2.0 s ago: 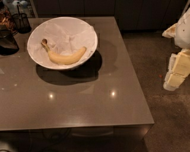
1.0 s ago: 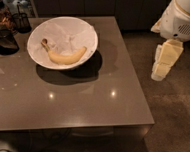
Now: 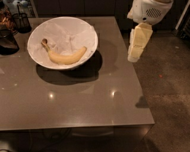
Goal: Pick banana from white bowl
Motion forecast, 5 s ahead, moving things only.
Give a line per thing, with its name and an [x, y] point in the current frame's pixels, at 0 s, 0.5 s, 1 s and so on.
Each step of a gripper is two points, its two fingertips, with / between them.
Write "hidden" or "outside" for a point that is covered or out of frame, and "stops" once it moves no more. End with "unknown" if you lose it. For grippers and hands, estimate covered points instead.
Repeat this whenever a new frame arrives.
robot gripper: [133, 60]/[129, 16] [123, 54]/[119, 13] [118, 51]/[113, 10] [102, 52]/[96, 10] [92, 52]/[85, 12] [83, 51]/[78, 14] [75, 50]/[72, 15] [73, 53]/[70, 21] [71, 56]/[69, 27] [70, 58]/[69, 31] [70, 60]/[69, 35]

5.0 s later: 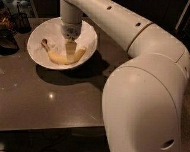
yellow banana: [64, 57] [64, 57] [64, 57] [64, 57] [64, 57] [64, 55] [61, 51] [59, 49] [58, 52] [57, 55] [61, 63]
robot gripper: [70, 60]/[69, 35] [70, 62]/[69, 39] [71, 64]/[69, 41] [71, 64]/[70, 46] [71, 64]/[70, 54] [71, 62]/[70, 54] [69, 59]/[69, 50] [69, 57]/[68, 47] [69, 61]/[69, 50] [70, 64]/[69, 52] [73, 74]/[73, 61]

